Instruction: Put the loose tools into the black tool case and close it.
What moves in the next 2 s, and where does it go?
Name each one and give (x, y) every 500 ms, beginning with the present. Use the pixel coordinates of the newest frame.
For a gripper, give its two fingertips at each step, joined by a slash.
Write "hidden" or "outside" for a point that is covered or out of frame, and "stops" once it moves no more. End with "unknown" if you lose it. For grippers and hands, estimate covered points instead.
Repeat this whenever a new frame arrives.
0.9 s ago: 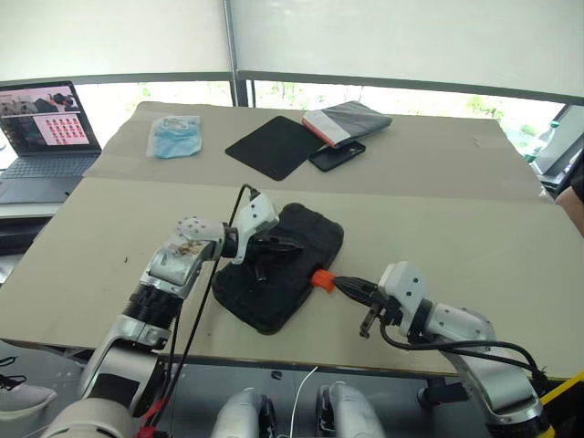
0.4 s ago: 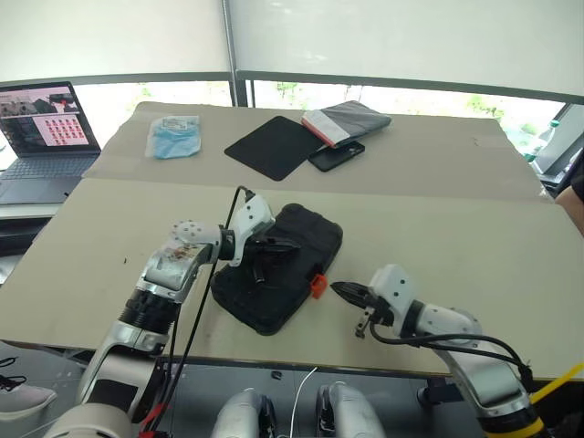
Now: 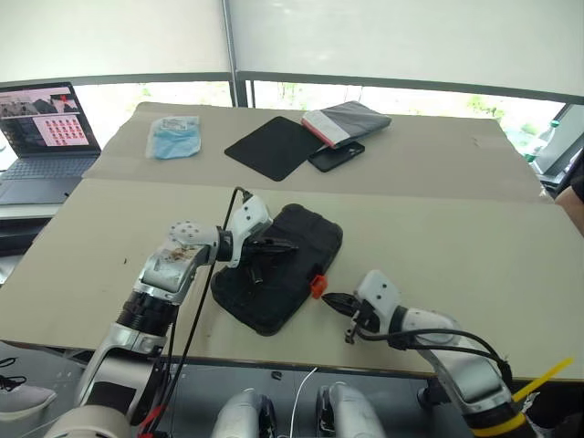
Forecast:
right gripper: (322, 298)/(324, 296) (315, 295)/(317, 291) (316, 292)/(317, 290) (315, 289)/(317, 286) (310, 281)/(312, 278)

